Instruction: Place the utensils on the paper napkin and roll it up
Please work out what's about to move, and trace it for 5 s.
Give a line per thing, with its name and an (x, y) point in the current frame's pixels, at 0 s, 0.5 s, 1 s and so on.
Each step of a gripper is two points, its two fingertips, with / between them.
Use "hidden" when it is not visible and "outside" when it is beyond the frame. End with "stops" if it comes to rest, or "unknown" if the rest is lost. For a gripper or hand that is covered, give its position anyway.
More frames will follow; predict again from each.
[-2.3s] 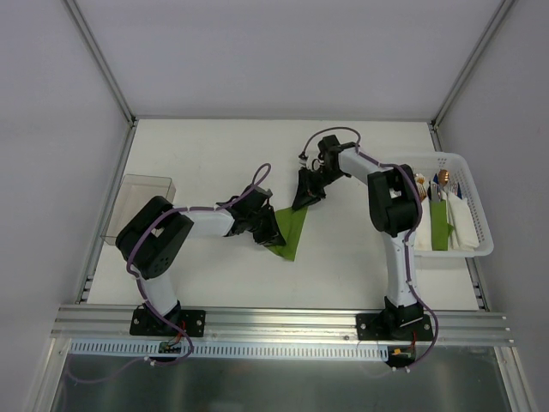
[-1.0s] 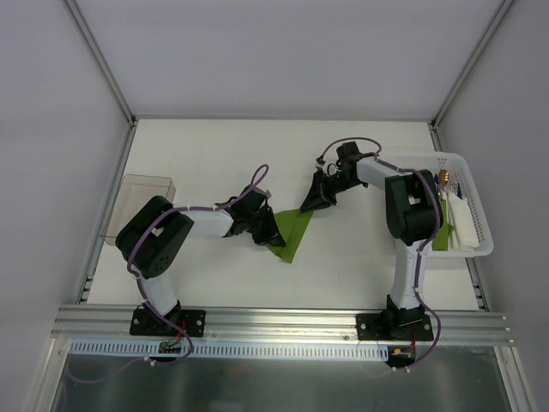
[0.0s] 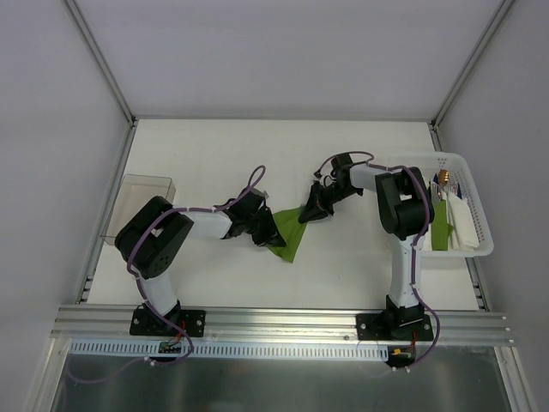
green napkin with utensils inside: (287, 233) (285, 232) (285, 232) (286, 232) (286, 233) (288, 233) (290, 233) (294, 235) (296, 237) stops
robot's left gripper: (284, 244)/(284, 244) (282, 243)/(282, 243) (282, 243)/(282, 243) (271, 229)/(276, 227) (259, 225)/(267, 223) (263, 222)/(270, 220) (270, 220)/(270, 220) (292, 229)/(292, 229) (295, 237)/(295, 237) stops

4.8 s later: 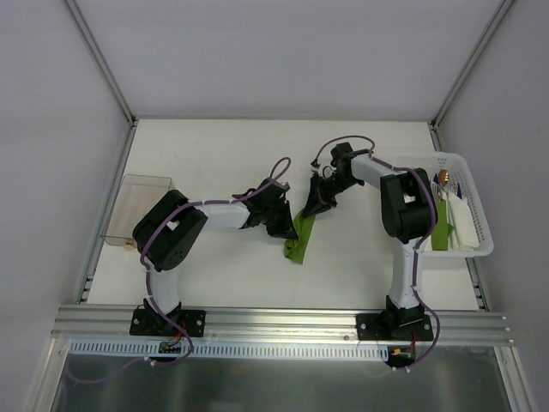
robot's left gripper: (295, 238)/(295, 238) (295, 237)/(295, 237) (295, 230)/(296, 230) (309, 229)/(310, 229) (316, 244)/(316, 244) (315, 247)/(317, 247) (315, 247)/(320, 247) (315, 248)/(324, 249) (314, 250)/(321, 250) (311, 248)/(317, 249) (310, 235)/(315, 236)
robot's right gripper: (303, 216)/(304, 216) (305, 220)/(305, 220) (305, 221)/(305, 221) (305, 222)/(305, 222) (306, 224)/(306, 224) (307, 226)/(307, 226) (315, 219)/(315, 219) (315, 215)/(315, 215) (311, 232)/(311, 232) stops

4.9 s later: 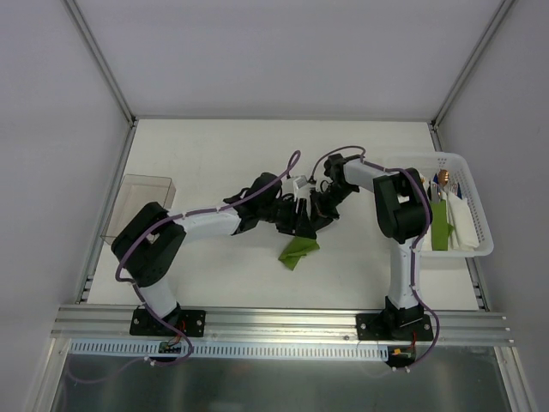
robot's left gripper: (309, 235)/(316, 236) (305, 247)/(308, 247) (302, 255)/(302, 255) (303, 256)/(304, 256) (301, 254)/(306, 254) (299, 246)/(302, 246) (292, 261)/(292, 261) (285, 267)/(287, 268) (297, 252)/(299, 252) (302, 262)/(303, 262) (304, 262)/(304, 262)
robot's right gripper: (309, 233)/(309, 233) (309, 233)/(309, 233) (309, 232)/(309, 232) (303, 224)/(303, 224) (304, 240)/(304, 240) (304, 241)/(304, 241) (304, 242)/(304, 242) (304, 244)/(304, 244) (304, 244)/(304, 244) (305, 243)/(306, 244) (317, 221)/(317, 221)

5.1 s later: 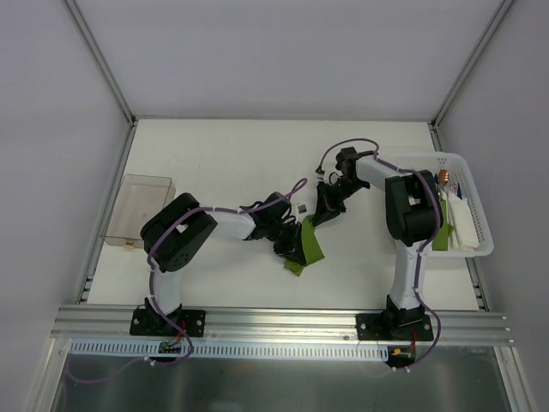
green napkin with utensils inside: (305, 247) (302, 246) (299, 246) (299, 246) (299, 246) (300, 246) (299, 245) (301, 244) (304, 239) (304, 229) (306, 223)
robot's left gripper: (304, 262)/(305, 262) (302, 260)/(303, 260) (294, 247)/(301, 246) (291, 226)/(300, 225) (299, 234)/(307, 234) (304, 235)/(305, 235) (301, 236)/(302, 236) (304, 232)/(305, 232) (306, 227)/(307, 227) (308, 218)/(308, 218) (309, 211)/(310, 211)
robot's right gripper: (314, 224)/(314, 224) (306, 243)/(306, 243) (306, 243)/(306, 243) (307, 243)/(307, 243) (307, 243)/(307, 243) (308, 243)/(308, 243) (316, 233)/(320, 234) (308, 223)/(318, 227) (308, 220)/(317, 225) (313, 195)/(317, 195) (313, 197)/(315, 195)

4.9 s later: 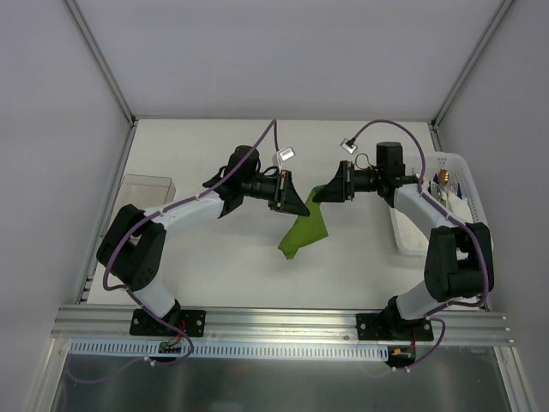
green napkin with utensils inside: (305, 224) (306, 221) (307, 218) (306, 215) (308, 215) (306, 212) (305, 206) (306, 204) (306, 201) stops
robot's left gripper: (309, 212)/(310, 212) (310, 209)/(310, 208) (309, 205)/(310, 205) (309, 203)/(310, 203) (311, 203)/(311, 202) (306, 202)/(309, 202) (300, 209)/(304, 210) (301, 216)/(302, 217) (300, 216)/(302, 217) stops
robot's right gripper: (313, 198)/(316, 197) (305, 200)/(306, 197) (304, 199)/(305, 199) (305, 196)/(305, 197) (307, 193)/(307, 193) (307, 190)/(307, 191) (306, 184)/(306, 184) (306, 179)/(306, 179) stops

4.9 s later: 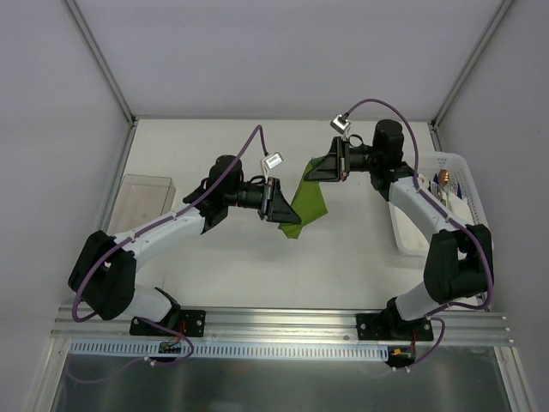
green napkin with utensils inside: (306, 200) (300, 188) (294, 176) (285, 164) (282, 159) (284, 159) (287, 159) (291, 158) (295, 157) (317, 157) (353, 158)
robot's left gripper: (300, 221)/(301, 222) (302, 215)/(302, 215) (292, 201)/(293, 201) (278, 186)/(279, 186) (281, 182)/(283, 182) (286, 182)/(287, 182) (290, 182)/(291, 182) (296, 181)/(297, 181) (302, 181)/(303, 181) (299, 180)/(308, 185) (276, 180)/(295, 190)
robot's right gripper: (305, 177)/(304, 177) (304, 171)/(304, 172) (319, 153)/(320, 156) (316, 158)/(317, 158) (296, 169)/(300, 170) (287, 165)/(293, 167) (285, 168)/(293, 170) (285, 169)/(291, 170) (288, 168)/(290, 168) (299, 164)/(300, 164) (353, 170)/(354, 170)

